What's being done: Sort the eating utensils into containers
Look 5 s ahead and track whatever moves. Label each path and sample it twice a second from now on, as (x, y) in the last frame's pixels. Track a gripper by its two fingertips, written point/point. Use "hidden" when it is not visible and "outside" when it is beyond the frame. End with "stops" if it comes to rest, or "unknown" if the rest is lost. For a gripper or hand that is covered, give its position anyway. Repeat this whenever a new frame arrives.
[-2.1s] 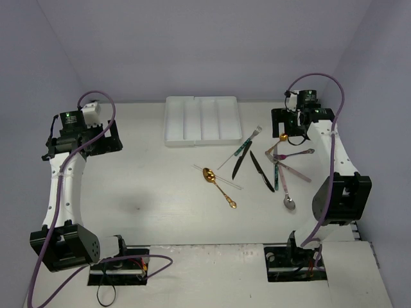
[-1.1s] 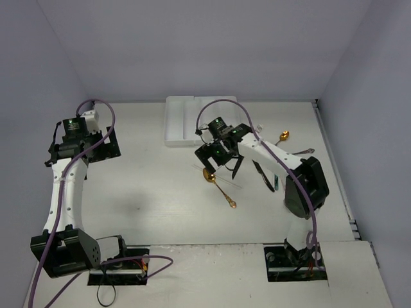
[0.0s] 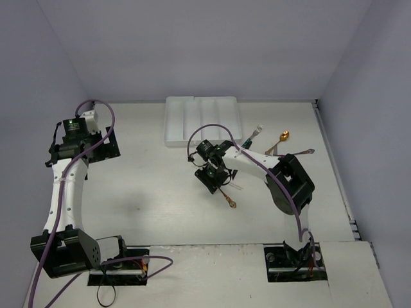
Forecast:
large gold spoon: (219, 187) (215, 182) (211, 177) (213, 124) (230, 107) (229, 109) (230, 120) stops
robot's left gripper: (92, 158)/(118, 152) (93, 159)/(118, 152) (93, 156)/(119, 151) (92, 152)/(118, 146) (90, 146)/(115, 140) (92, 148)/(117, 141) (93, 149)/(118, 142) (97, 148)/(121, 143) (102, 147)/(126, 143) stops
robot's right gripper: (213, 192)/(218, 187) (216, 191)/(220, 187) (215, 186)/(216, 185) (213, 121)/(214, 120) (229, 109)/(230, 109) (229, 109)/(230, 109) (221, 112)/(236, 112) (203, 140)/(208, 136) (200, 169)/(202, 166) stops

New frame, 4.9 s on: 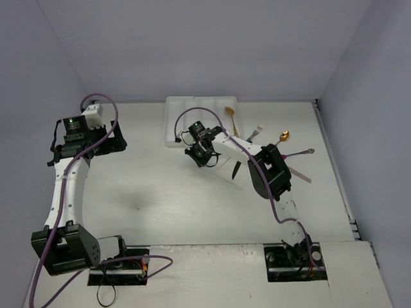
white chopstick: (218, 176) (219, 179) (215, 172) (209, 182) (204, 188) (202, 189) (194, 178) (182, 149) (170, 120) (170, 112) (172, 105)
robot's left gripper: (102, 148)/(126, 143) (103, 145)/(127, 142) (141, 131)/(154, 151) (188, 169)/(181, 185) (200, 176)/(193, 188) (197, 182)/(194, 187) (195, 185)/(194, 186) (199, 179)/(199, 181) (169, 128)/(170, 128) (168, 119)/(170, 119) (173, 110)/(175, 110)
robot's right gripper: (200, 166)/(201, 165) (200, 169)/(201, 168) (195, 158)/(196, 157) (188, 168)/(189, 168) (182, 175)/(182, 175) (181, 176)/(182, 176) (181, 173)/(186, 171) (241, 104)/(252, 107) (261, 112)/(276, 116) (260, 120)/(276, 124) (255, 124)/(271, 126)

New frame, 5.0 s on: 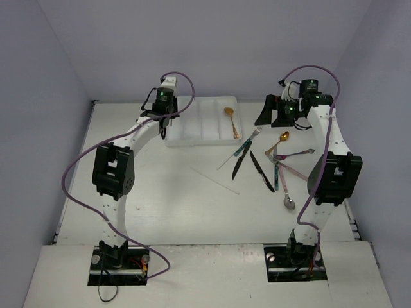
white chopstick: (172, 105) (175, 114) (173, 114) (171, 121) stops
white chopstick: (215, 181) (215, 181) (215, 181) (215, 181) (215, 181) (215, 181) (215, 181) (211, 167) (202, 132) (190, 126) (187, 129)
robot's left gripper: (173, 110)/(175, 110) (176, 119)/(177, 119) (175, 118)/(176, 118) (174, 120)/(179, 120) (167, 106)/(179, 106) (110, 80)/(131, 76) (119, 116)/(139, 114) (121, 129)/(140, 126) (137, 142)/(152, 139) (171, 138)/(181, 136) (182, 130)/(190, 129)
robot's right gripper: (256, 124)/(272, 126) (255, 125)/(271, 127) (254, 125)/(270, 127) (251, 126)/(267, 127) (234, 141)/(246, 135) (218, 188)/(222, 181) (222, 192)/(226, 185) (223, 190)/(224, 189) (205, 146)/(206, 144) (194, 140)/(195, 139) (191, 142)/(192, 141)

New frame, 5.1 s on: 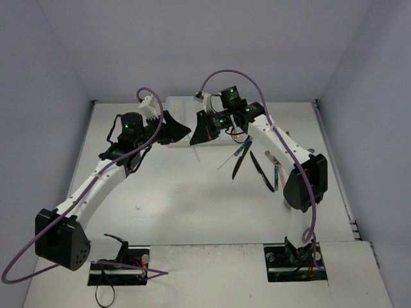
white chopstick: (187, 129) (187, 130) (176, 120) (165, 103) (169, 106) (174, 117) (177, 122) stops
robot's left gripper: (183, 130)/(191, 129) (188, 130)/(190, 130) (177, 116)/(179, 117) (166, 107)/(167, 108) (173, 101)/(174, 101) (175, 112)/(177, 112) (173, 115)/(181, 115) (210, 122)/(217, 128) (212, 167)/(218, 172) (218, 166)/(223, 171) (220, 165)/(221, 166)
robot's right gripper: (190, 143)/(191, 143) (189, 144)/(190, 144) (195, 137)/(206, 133) (218, 140)/(233, 137) (221, 140)/(237, 137) (221, 139)/(237, 137) (222, 139)/(238, 137) (241, 131)/(258, 131) (293, 123)/(309, 130) (291, 126)/(308, 134) (290, 126)/(306, 133)

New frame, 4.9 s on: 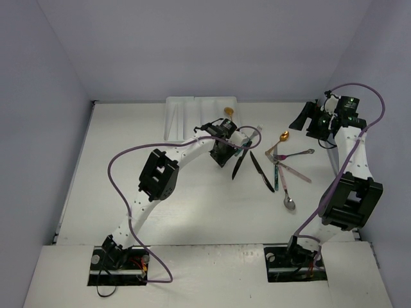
white chopstick: (232, 156) (222, 167) (208, 153) (187, 122) (177, 111) (178, 115) (179, 119) (180, 122) stops
robot's left gripper: (220, 165)/(222, 167) (208, 178)/(209, 179) (201, 160)/(202, 161) (166, 125)/(167, 126) (175, 130)/(177, 130) (175, 132)/(177, 132) (175, 132)/(179, 132) (166, 93)/(175, 92) (152, 119)/(164, 120) (149, 122)/(160, 122) (149, 130)/(161, 131)
robot's right gripper: (291, 126)/(307, 133) (289, 126)/(305, 133) (280, 125)/(295, 132) (276, 126)/(291, 132) (277, 126)/(292, 132) (276, 126)/(291, 132) (273, 126)/(289, 132) (262, 130)/(277, 130) (243, 144)/(254, 140) (254, 176)/(261, 173) (259, 179)/(265, 177)

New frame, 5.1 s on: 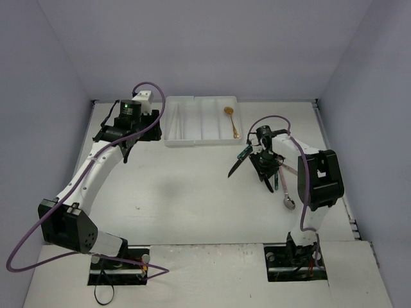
black knife: (263, 171) (263, 172) (260, 176) (252, 165) (238, 131) (212, 108) (204, 113) (206, 116) (207, 121) (209, 124) (209, 124)
robot's left gripper: (149, 132)/(161, 133) (149, 133)/(161, 133) (149, 133)/(161, 133) (149, 133)/(161, 133) (146, 133)/(164, 133) (136, 134)/(158, 132) (129, 136)/(152, 133) (129, 136)/(151, 133) (129, 136)/(151, 133) (130, 135)/(152, 132) (134, 136)/(156, 134)
robot's right gripper: (261, 180)/(267, 178) (263, 179)/(267, 177) (263, 180)/(266, 179) (253, 180)/(256, 179) (237, 128)/(240, 127) (211, 118)/(213, 117) (203, 117)/(206, 117) (205, 126)/(207, 126) (200, 128)/(211, 128) (246, 97)/(255, 96) (278, 159)/(286, 155)

